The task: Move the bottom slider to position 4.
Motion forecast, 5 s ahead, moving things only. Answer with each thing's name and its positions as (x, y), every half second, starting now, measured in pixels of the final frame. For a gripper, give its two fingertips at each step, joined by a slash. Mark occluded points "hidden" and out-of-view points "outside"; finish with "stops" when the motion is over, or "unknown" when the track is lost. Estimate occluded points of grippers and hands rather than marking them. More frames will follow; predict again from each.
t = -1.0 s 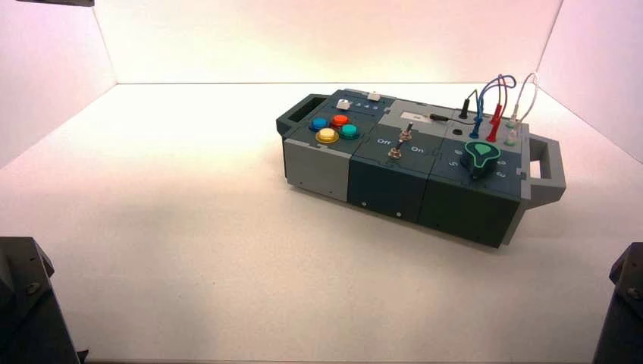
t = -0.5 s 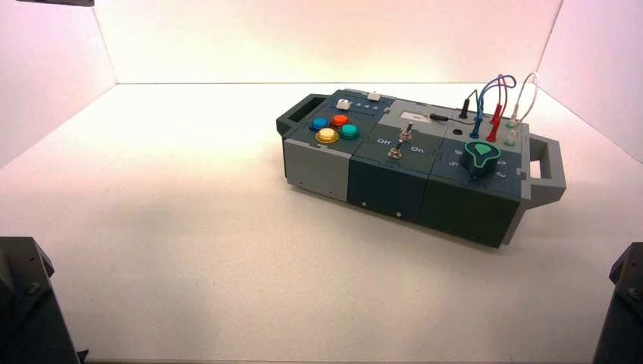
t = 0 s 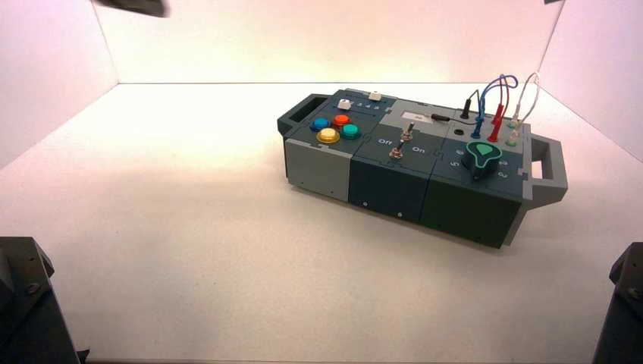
white slider knob: (345, 105) (345, 105) (345, 105) (345, 105) (345, 105) (345, 105) (345, 105) (348, 105) (355, 107) (361, 108) (362, 108)
robot's left gripper: (145, 3)/(145, 3) (247, 63)/(247, 63) (320, 75)/(320, 75) (334, 83)/(334, 83) (335, 92)/(335, 92) (337, 95)/(337, 95) (343, 94)/(343, 94) (345, 95)/(345, 95) (350, 98)/(351, 98) (356, 101)/(356, 101) (357, 102)/(357, 102)

